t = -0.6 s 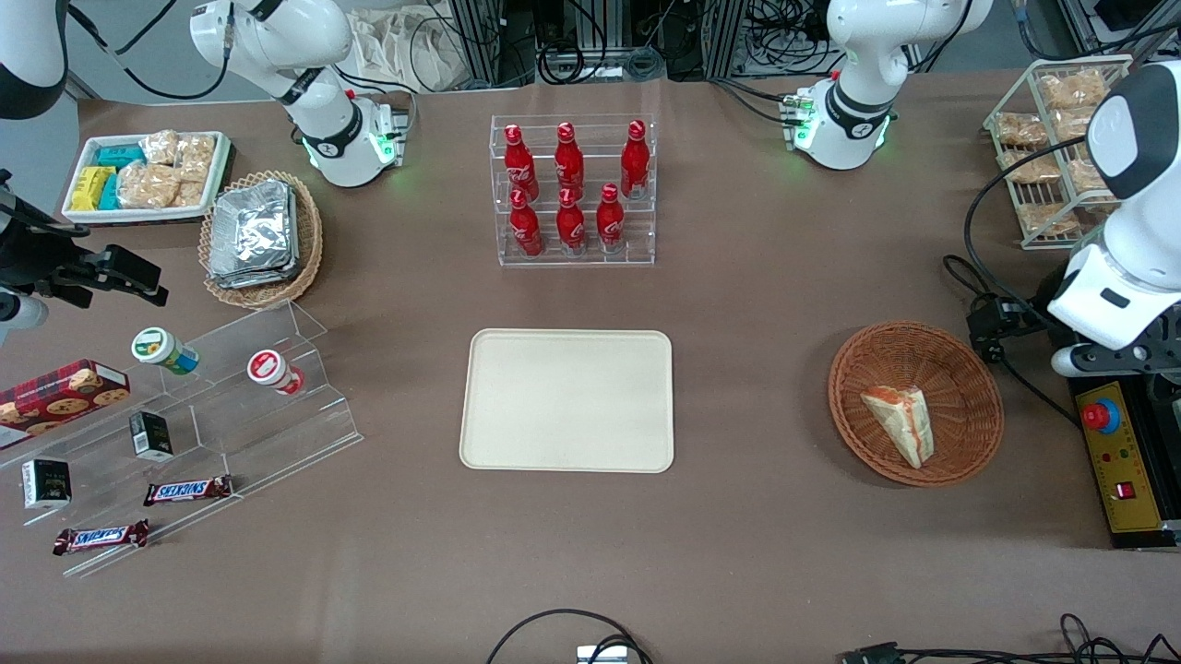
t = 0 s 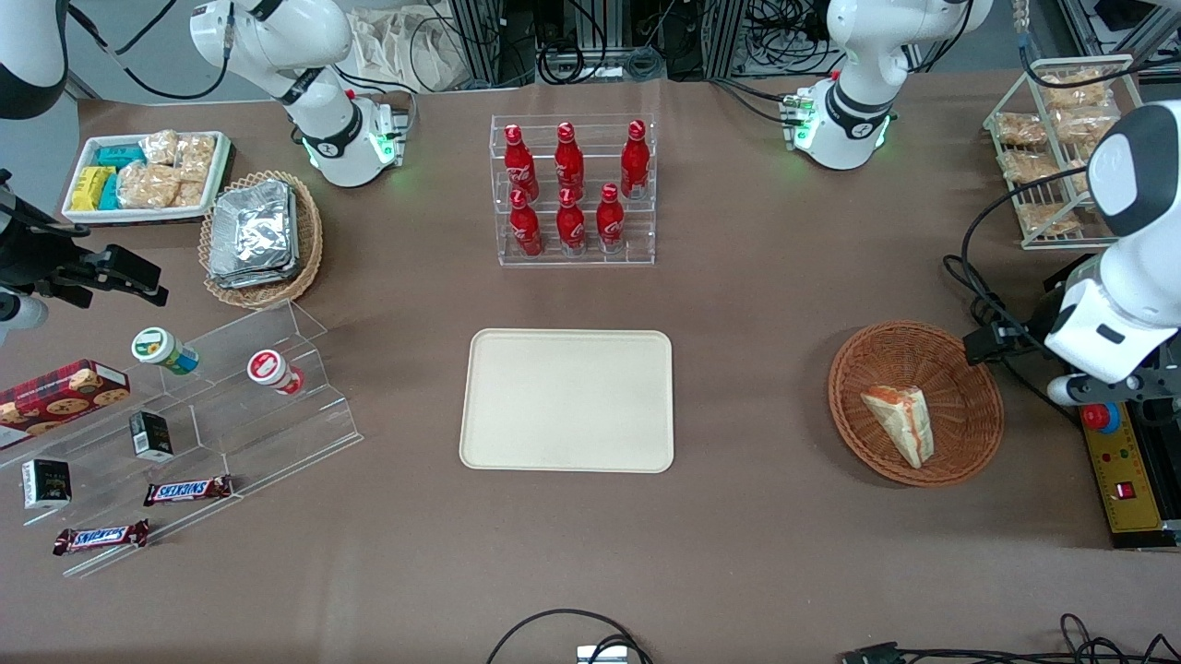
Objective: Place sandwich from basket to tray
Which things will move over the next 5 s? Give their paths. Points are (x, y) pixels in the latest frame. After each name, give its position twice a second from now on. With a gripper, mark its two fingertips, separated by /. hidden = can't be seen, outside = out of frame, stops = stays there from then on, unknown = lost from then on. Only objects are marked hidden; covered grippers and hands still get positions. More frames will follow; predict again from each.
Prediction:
wrapped triangular sandwich: (902, 422) (902, 422) (902, 422) (902, 422) (902, 422) (875, 415) (754, 396) (660, 397) (631, 404) stops
gripper: (971, 358)/(1041, 351) (953, 385)/(1009, 359) (908, 399)/(950, 367) (889, 419)/(927, 388) (895, 415)/(911, 401) (885, 401)/(894, 394) (750, 366)/(759, 363) (653, 371)/(662, 369) (629, 381)/(638, 380) (625, 388)/(647, 386) (622, 391)/(675, 383)

